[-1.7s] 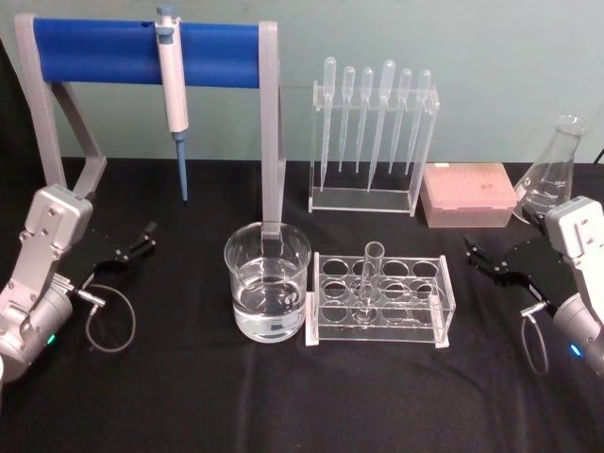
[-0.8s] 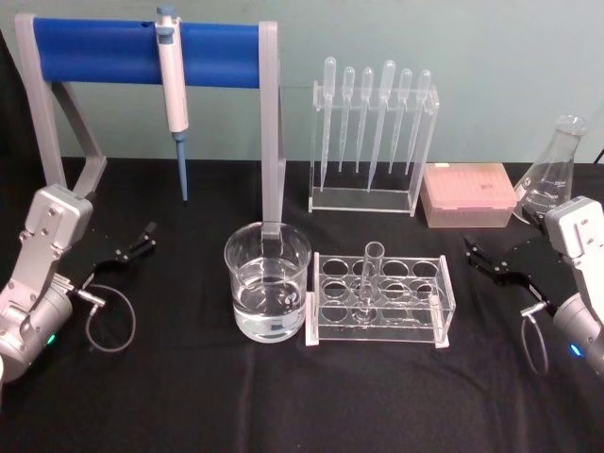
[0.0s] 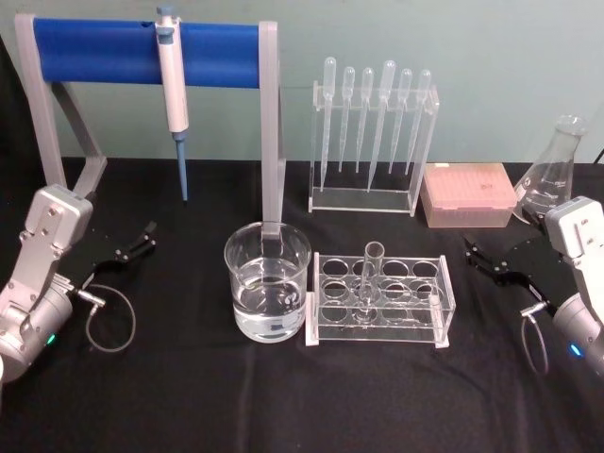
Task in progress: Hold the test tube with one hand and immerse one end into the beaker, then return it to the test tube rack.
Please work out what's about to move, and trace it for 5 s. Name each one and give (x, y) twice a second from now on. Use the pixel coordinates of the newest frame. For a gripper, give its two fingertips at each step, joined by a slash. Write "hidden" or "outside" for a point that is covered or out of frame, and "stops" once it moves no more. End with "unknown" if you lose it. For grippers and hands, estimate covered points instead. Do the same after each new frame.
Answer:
glass test tube: (369, 282) (369, 282) (369, 282) (369, 282) (369, 282) (369, 282) (369, 282) (369, 282) (370, 282) (371, 281) (374, 261)
robot's right gripper: (470, 243)/(523, 215) (472, 227)/(527, 196) (474, 252)/(521, 206) (443, 322)/(473, 262) (404, 324)/(429, 263) (371, 315)/(396, 253) (355, 301)/(380, 242) (352, 299)/(374, 243) (357, 285)/(369, 254) (362, 277)/(368, 262) (368, 254)/(375, 240)

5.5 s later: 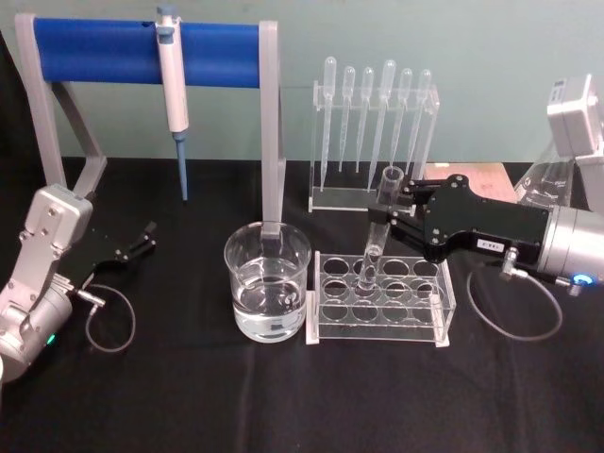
glass test tube: (379, 228) (385, 208) (385, 195) stops
robot's right gripper: (374, 214)/(381, 201) (380, 191)/(386, 178) (379, 180)/(386, 167) stops

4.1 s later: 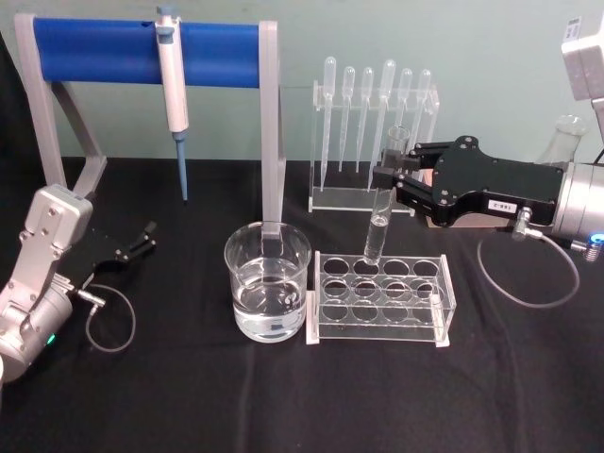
glass test tube: (385, 195) (385, 195) (385, 195) (385, 195) (385, 195) (385, 195) (385, 195) (385, 195) (369, 181) (333, 167) (281, 176)
robot's right gripper: (379, 180)/(386, 167) (379, 180)/(386, 167) (379, 180)/(386, 167) (379, 180)/(386, 167) (379, 180)/(386, 167) (379, 180)/(386, 167) (379, 180)/(386, 167) (379, 180)/(386, 167) (375, 173)/(381, 160) (321, 148)/(327, 133) (273, 160)/(279, 146)

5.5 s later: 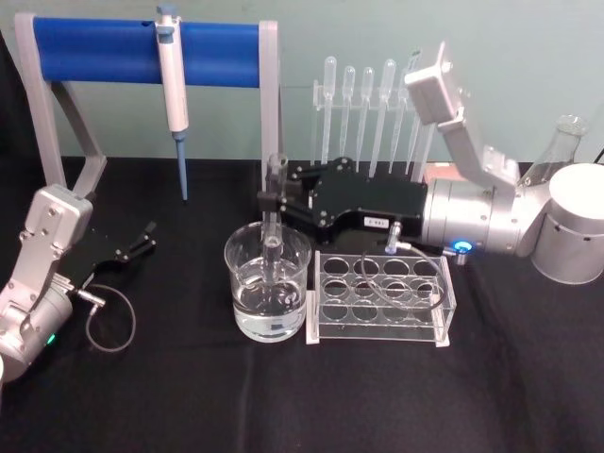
glass test tube: (274, 220) (273, 237) (272, 250) (273, 259) stops
robot's right gripper: (265, 204)/(271, 191) (265, 221)/(271, 207) (265, 236)/(270, 222) (264, 248)/(269, 235) stops

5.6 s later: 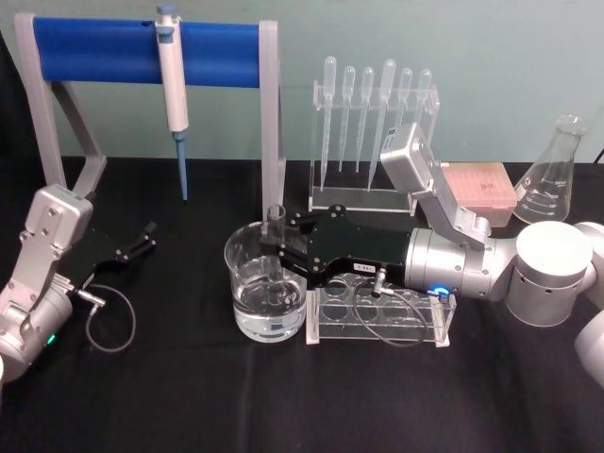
glass test tube: (276, 260) (276, 260) (276, 260) (276, 260) (277, 242) (281, 212) (284, 182) (311, 186) (354, 212) (383, 232) (388, 242)
robot's right gripper: (267, 247)/(272, 234) (267, 247)/(272, 234) (267, 247)/(272, 234) (267, 247)/(272, 234) (267, 247)/(272, 234) (263, 224)/(269, 211) (270, 172)/(276, 158) (311, 153)/(317, 137) (368, 193)/(373, 178) (379, 225)/(384, 210) (387, 227)/(393, 214)

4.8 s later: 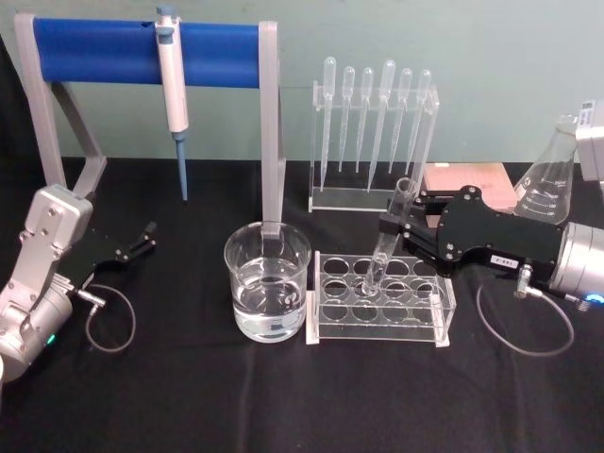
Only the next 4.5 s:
glass test tube: (388, 238) (388, 248) (380, 262) (379, 270) (379, 277) (377, 281) stops
robot's right gripper: (385, 225)/(391, 211) (385, 235)/(391, 222) (377, 250)/(383, 238) (374, 261)/(380, 248) (372, 262)/(381, 246) (365, 269)/(386, 226) (378, 219)/(415, 163) (409, 202)/(461, 172) (411, 230)/(464, 205) (409, 233)/(462, 208)

